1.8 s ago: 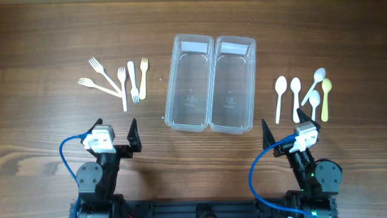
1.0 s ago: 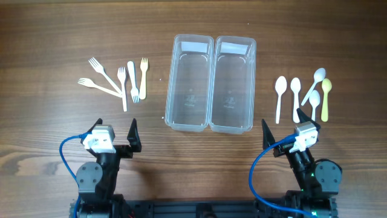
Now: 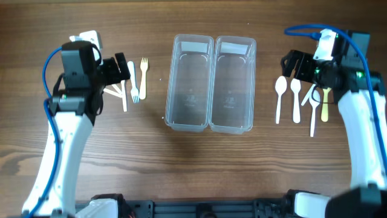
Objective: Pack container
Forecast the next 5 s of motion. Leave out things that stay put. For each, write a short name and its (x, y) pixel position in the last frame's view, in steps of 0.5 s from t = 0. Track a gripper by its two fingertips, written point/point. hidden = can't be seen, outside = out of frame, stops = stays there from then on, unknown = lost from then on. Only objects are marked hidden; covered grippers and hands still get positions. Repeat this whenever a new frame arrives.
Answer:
white plastic spoon: (280, 99) (280, 99) (280, 99) (279, 99) (268, 74) (253, 63) (238, 72) (224, 82) (218, 86) stops
white thick-handled spoon: (296, 99) (296, 99) (296, 99) (296, 99) (296, 99) (295, 99) (295, 99) (295, 99) (293, 100) (289, 83) (247, 74)
robot's left gripper: (90, 65)/(122, 59) (90, 71)/(120, 63) (91, 74)/(121, 67) (92, 77)/(121, 70) (92, 78)/(121, 70) (92, 78)/(121, 71) stops
robot's right gripper: (283, 61)/(311, 68) (286, 86)/(309, 91) (275, 96)/(286, 100) (277, 100)/(277, 100) (284, 65)/(284, 65) (220, 76)/(221, 76) (247, 51)/(258, 52) (289, 91)/(303, 96) (288, 97)/(295, 99) (288, 86)/(290, 86) (235, 71)/(237, 72)

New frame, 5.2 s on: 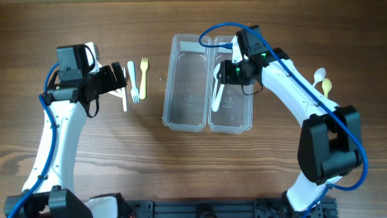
translucent white spoon: (314, 86) (314, 86) (314, 86) (313, 86) (316, 70) (262, 81) (224, 95) stops
yellow plastic spoon: (326, 99) (326, 99) (326, 99) (326, 99) (327, 100) (327, 100) (327, 100) (327, 100) (328, 101) (276, 81) (240, 72)
robot's right gripper: (218, 76)/(230, 77) (325, 66)/(337, 73) (315, 77)/(323, 84) (311, 81)/(318, 87) (315, 86)/(315, 86) (228, 70)/(229, 70) (284, 58)/(300, 63) (318, 93)/(328, 101) (325, 102)/(329, 105) (300, 55)/(303, 57) (231, 65)/(248, 67)

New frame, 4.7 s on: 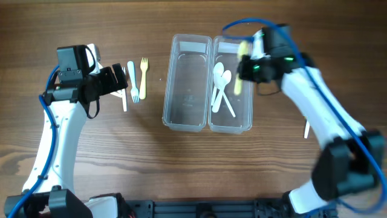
translucent white spoon: (224, 95) (221, 96) (218, 98) stops
yellow plastic spoon: (241, 67) (240, 75) (240, 82) (239, 87) stops
white plastic spoon: (310, 114) (310, 114) (310, 114) (294, 105) (253, 85) (236, 81) (233, 89) (230, 97) stops
white plastic fork: (123, 88) (123, 88) (123, 88) (123, 88) (123, 88) (123, 88) (123, 88) (123, 88) (122, 88) (147, 74) (178, 70)
robot's left gripper: (95, 83)/(124, 75) (95, 83)/(124, 75) (95, 83)/(124, 75) (94, 81)/(123, 72) (94, 81)/(123, 72) (100, 66)/(128, 58) (99, 94)/(120, 84) (118, 79)/(133, 79) (120, 84)/(128, 84) (136, 47)/(136, 47) (183, 72)/(189, 73)
robot's right gripper: (239, 71)/(241, 72) (297, 58)/(317, 66) (309, 108)/(321, 115) (311, 115)/(312, 116) (273, 64)/(273, 64) (231, 51)/(254, 52) (303, 55)/(326, 69) stops

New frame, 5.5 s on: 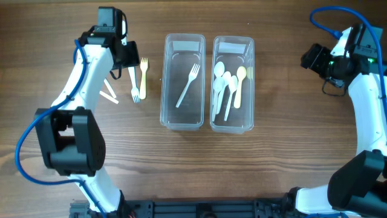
light blue plastic fork: (133, 82) (133, 82) (133, 82) (133, 82) (137, 78) (155, 80) (174, 92) stops
yellow plastic fork: (143, 78) (143, 78) (143, 78) (143, 78) (143, 78) (143, 78) hidden (143, 78) (143, 78) (146, 76) (150, 73)
robot's left gripper: (123, 61)/(135, 59) (127, 73)/(137, 71) (130, 85)/(137, 84) (131, 70)/(139, 70) (133, 76)/(135, 76) (178, 64)/(180, 64) (144, 54)/(168, 55) (140, 83)/(149, 84) (140, 93)/(149, 93) (143, 86)/(144, 86) (144, 71)/(153, 73)

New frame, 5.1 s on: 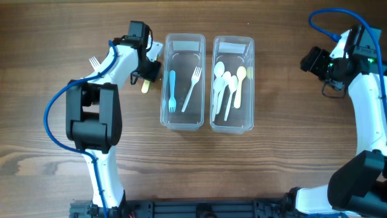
yellow plastic fork: (151, 73) (150, 72) (146, 70) (145, 70) (144, 69) (143, 61) (141, 47) (159, 66) (178, 84) (192, 97) (192, 97)
white plastic fork: (103, 77) (103, 77) (103, 77) (103, 77) (103, 77) (103, 77) (103, 77) (103, 77) (103, 77) (102, 77) (109, 70)
robot's left gripper: (147, 73)/(157, 76) (151, 77)/(152, 78) (137, 54)/(151, 60) (143, 62)/(156, 67) (142, 62)/(151, 65) (147, 60)/(152, 61) (142, 35)/(148, 37) (188, 68)/(204, 70) (87, 72)/(110, 55) (100, 89)/(113, 77) (104, 78)/(104, 78)
robot's right gripper: (303, 61)/(324, 74) (302, 63)/(324, 76) (302, 63)/(324, 76) (302, 65)/(323, 78) (301, 66)/(323, 78) (301, 67)/(323, 79) (301, 67)/(323, 79) (301, 67)/(323, 79) (301, 67)/(323, 79) (301, 69)/(322, 82) (300, 70)/(322, 82)

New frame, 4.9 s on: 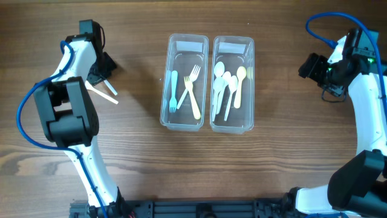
white plastic fork: (101, 76) (143, 45) (194, 79) (192, 92) stops
cream plastic fork: (97, 91) (97, 91) (97, 91) (97, 91) (98, 90) (101, 84) (105, 79) (180, 57) (189, 71) (185, 74) (184, 74)
robot's left gripper: (104, 79)/(105, 79) (144, 45)/(144, 45) (175, 71)/(201, 76) (90, 104)/(102, 85) (88, 99)/(95, 86) (98, 93)/(105, 84) (102, 91)/(102, 91) (190, 62)/(190, 62) (177, 59)/(186, 61) (142, 51)/(157, 49) (102, 22)/(130, 18)
robot's right gripper: (301, 70)/(322, 82) (300, 70)/(322, 82) (301, 69)/(322, 82) (301, 69)/(322, 81) (301, 69)/(322, 82) (301, 69)/(322, 82) (301, 69)/(322, 82) (301, 69)/(322, 81) (284, 65)/(293, 70) (250, 64)/(250, 64) (280, 27)/(288, 27)

